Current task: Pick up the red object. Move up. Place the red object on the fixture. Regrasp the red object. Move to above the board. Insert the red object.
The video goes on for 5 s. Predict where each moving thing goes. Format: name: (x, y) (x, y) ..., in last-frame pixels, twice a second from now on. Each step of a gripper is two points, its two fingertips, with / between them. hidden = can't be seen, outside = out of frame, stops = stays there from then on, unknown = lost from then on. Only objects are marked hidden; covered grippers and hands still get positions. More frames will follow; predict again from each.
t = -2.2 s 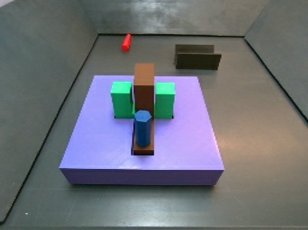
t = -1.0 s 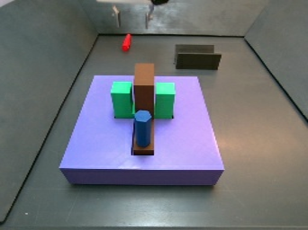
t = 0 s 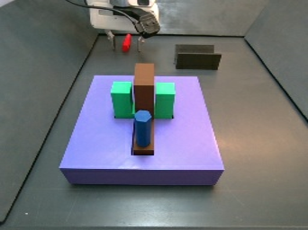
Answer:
red peg: (127, 42) (126, 43) (126, 44) (125, 43) (125, 42) (124, 34) (132, 24) (146, 18) (159, 12) (170, 12) (182, 17)
gripper: (138, 50)/(114, 48) (134, 49)/(119, 48) (130, 50)/(119, 49) (129, 49)/(118, 48) (129, 49)/(118, 48) (127, 35)/(116, 34) (135, 30)/(123, 30) (152, 22)/(139, 21) (167, 15)/(153, 14) (178, 14)/(164, 13) (191, 13)/(176, 14)

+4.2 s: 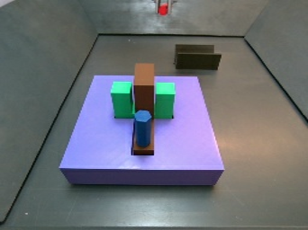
red peg: (164, 10) (175, 14) (186, 19) (196, 26) (199, 34) (200, 41) (198, 47) (198, 50) stops
gripper: (170, 13)/(156, 12) (183, 14)/(168, 13) (195, 14)/(180, 15) (204, 23)/(189, 26) (210, 30)/(195, 32) (208, 40)/(193, 41) (206, 47)/(191, 48) (206, 48)/(192, 49) (216, 47)/(185, 49) (217, 39)/(185, 42) (221, 35)/(189, 38)

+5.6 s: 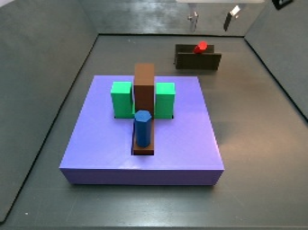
gripper: (225, 29)/(193, 29) (223, 31)/(191, 31) (221, 32)/(189, 32) (220, 33)/(189, 33) (220, 32)/(189, 34) (218, 35)/(187, 38) (219, 41)/(187, 45) (218, 44)/(187, 47) (216, 46)/(186, 49) (215, 48)/(185, 51) (208, 49)/(190, 51)

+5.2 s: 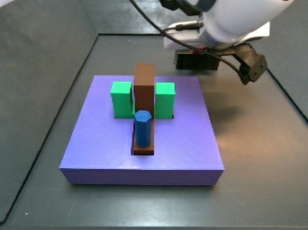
red peg: (198, 50) (197, 50) (197, 50) (201, 27) (204, 9) hidden hidden hidden hidden hidden hidden
gripper: (205, 48)/(192, 50) (206, 49)/(193, 50) (204, 50)/(191, 51) (205, 43)/(191, 43) outside outside outside outside outside outside outside

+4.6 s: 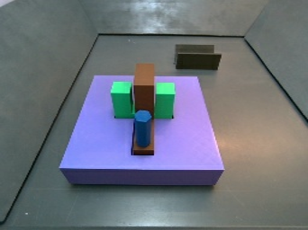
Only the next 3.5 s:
red peg: hidden hidden (157, 27) (153, 40) (150, 51) (148, 58) (147, 66) (147, 76)
gripper: outside outside (168, 19)/(145, 18) (165, 33)/(143, 32) (161, 44)/(140, 42) (158, 51)/(137, 49) (157, 59)/(137, 57) (156, 73)/(137, 71)

